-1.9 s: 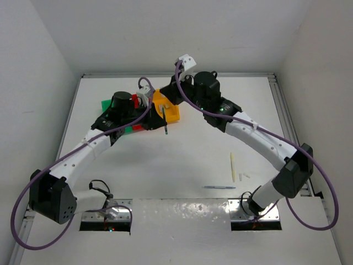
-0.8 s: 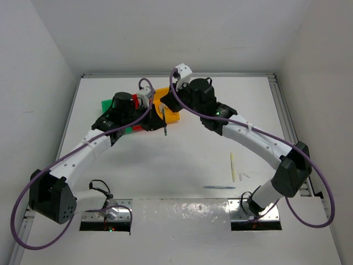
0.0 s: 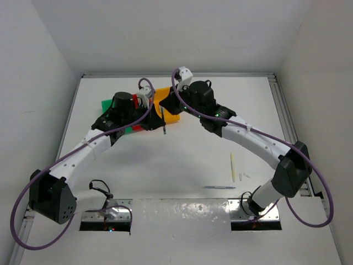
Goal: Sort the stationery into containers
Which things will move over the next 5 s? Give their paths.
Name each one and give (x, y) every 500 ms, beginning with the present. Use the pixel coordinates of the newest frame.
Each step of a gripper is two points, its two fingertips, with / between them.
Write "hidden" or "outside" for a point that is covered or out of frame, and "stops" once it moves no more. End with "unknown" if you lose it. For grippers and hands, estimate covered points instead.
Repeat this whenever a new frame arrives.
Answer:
dark green pen: (163, 120) (162, 119) (162, 118) (156, 95) (156, 98) (158, 105) (159, 108) (158, 109) (157, 107) (156, 105) (153, 105)
robot's left gripper: (164, 123)/(165, 123) (162, 122)/(163, 122) (162, 124)/(163, 124) (157, 97)/(158, 98) (157, 105)/(158, 106) (159, 112)/(160, 112) (159, 110)/(159, 111) (157, 112)/(158, 112) (157, 111)/(158, 111) (157, 112)/(158, 113) (136, 103)/(153, 109)
robot's right gripper: (161, 101)/(162, 101) (161, 105)/(162, 104) (162, 108)/(162, 108) (170, 150)/(171, 149) (177, 106)/(179, 105) (156, 95)/(168, 86) (155, 93)/(156, 92) (156, 97)/(158, 96) (151, 104)/(156, 101) (152, 105)/(153, 104) (151, 88)/(152, 88)

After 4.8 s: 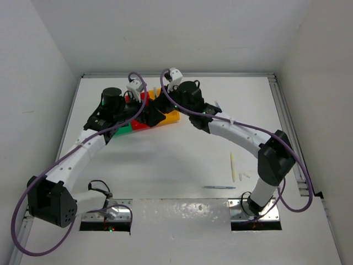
dark green pen: (155, 104) (151, 106) (147, 108) (144, 113) (141, 115) (142, 115) (142, 114) hidden (142, 114) stops
robot's left gripper: (152, 109)/(165, 117) (104, 105)/(125, 103) (97, 117)/(119, 114) (97, 116)/(119, 112) (97, 115)/(119, 111) (97, 115)/(118, 111) (101, 112)/(122, 109) (131, 120)/(143, 125) (191, 141)/(194, 153) (212, 176)/(213, 189) (215, 177)/(216, 189)
robot's right gripper: (153, 101)/(154, 101) (145, 86)/(146, 86) (145, 102)/(146, 102) (141, 108)/(142, 108) (140, 110)/(143, 109) (140, 109)/(148, 105) (218, 112)/(219, 112) (239, 154)/(245, 157) (251, 158)/(256, 162) (253, 155)/(257, 159) (253, 155)/(258, 158)

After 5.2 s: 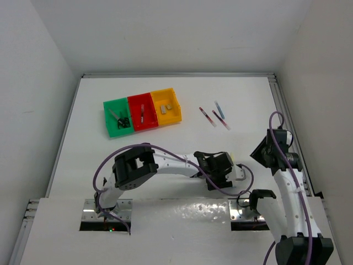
blue pen: hidden hidden (190, 167) (179, 152) (173, 144) (169, 140) (152, 129) (135, 123) stops
yellow pen: (233, 166) (233, 154) stops
clear pen cap: hidden hidden (240, 177) (240, 177) (240, 177) (240, 177) hidden hidden hidden (201, 157) (201, 157)
robot's left gripper: (215, 178)/(216, 188) (218, 181)/(219, 182) (190, 169)/(190, 170) (177, 150)/(178, 151) (173, 143)/(173, 144) (170, 140)/(171, 141) (152, 130)/(153, 130) (134, 124)/(135, 125) stops
robot's right gripper: (253, 155)/(258, 159) (253, 157)/(258, 161) (250, 166)/(253, 167) (242, 175)/(245, 176) (241, 177)/(244, 178) (239, 178)/(240, 178) (214, 161)/(214, 160) (203, 156)/(203, 156) (204, 159)/(204, 156) (199, 141)/(201, 136) (201, 152)/(205, 157)

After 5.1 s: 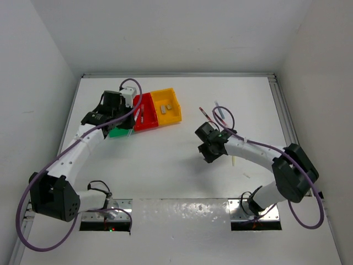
blue pen: (134, 123) (133, 122) (133, 122) (135, 122) (149, 125) (159, 127) (159, 124) (159, 123) (160, 122) stops
clear pen cap: (201, 157) (201, 157) hidden hidden hidden (166, 92) (167, 95) (171, 98) stops
robot's left gripper: (133, 123)/(134, 123) (133, 122)/(134, 122) (133, 122)/(134, 122) (133, 122)/(134, 122) (150, 125)/(150, 125) (160, 127)/(161, 127) (159, 123)/(159, 124) (159, 122)/(160, 123) (160, 122)/(161, 122) stops
robot's right gripper: (202, 152)/(206, 158) (205, 155)/(208, 161) (203, 156)/(206, 162) (203, 157)/(203, 158) (188, 116)/(189, 116) (163, 95)/(164, 94) (168, 97)/(169, 97) stops

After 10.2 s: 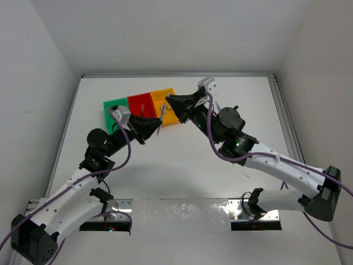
blue pen: (161, 119) (161, 119) (160, 118) (160, 117) (161, 119) (161, 123) (160, 125) (158, 124) (154, 116) (147, 113) (143, 113)
clear pen cap: (168, 96) (166, 95) (165, 98) (164, 101) (166, 104) (163, 109) (162, 112) (159, 111) (154, 103) hidden hidden
robot's left gripper: (161, 120)/(162, 121) (161, 119)/(161, 120) (160, 119)/(161, 120) (159, 117)/(160, 118) (161, 118)/(162, 119) (160, 122)/(161, 123) (159, 125)/(160, 125) (158, 123)/(159, 123) (155, 119)/(156, 119) (125, 103)/(146, 112) (96, 115)/(120, 113)
robot's right gripper: (168, 96)/(168, 95) (166, 96)/(166, 95) (165, 99)/(166, 98) (164, 101)/(164, 100) (165, 105)/(166, 105) (163, 110)/(163, 110) (162, 114)/(163, 114) (157, 118)/(159, 116) (153, 115)/(153, 115) (140, 96)/(141, 96) (143, 110)/(143, 110)

